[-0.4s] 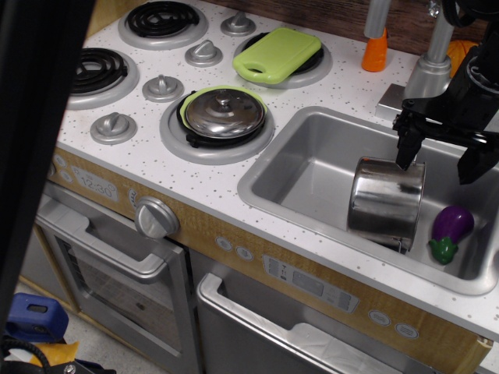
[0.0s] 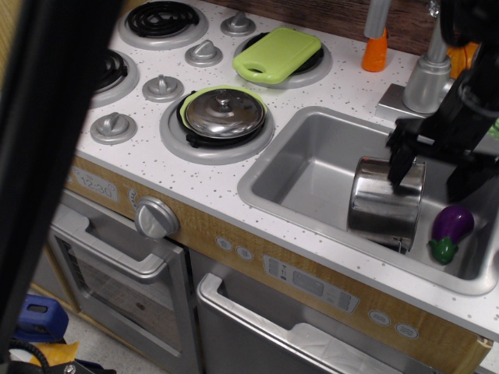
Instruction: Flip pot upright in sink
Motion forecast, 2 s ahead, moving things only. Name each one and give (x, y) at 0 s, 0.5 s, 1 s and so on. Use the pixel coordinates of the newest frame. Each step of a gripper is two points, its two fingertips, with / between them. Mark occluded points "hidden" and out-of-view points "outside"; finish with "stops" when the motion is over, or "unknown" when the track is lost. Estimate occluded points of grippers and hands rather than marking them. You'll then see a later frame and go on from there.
black robot gripper: (394, 185)/(452, 199) (390, 195)/(439, 215) (374, 194)/(413, 208) (358, 193)/(386, 201) (342, 192)/(359, 194)

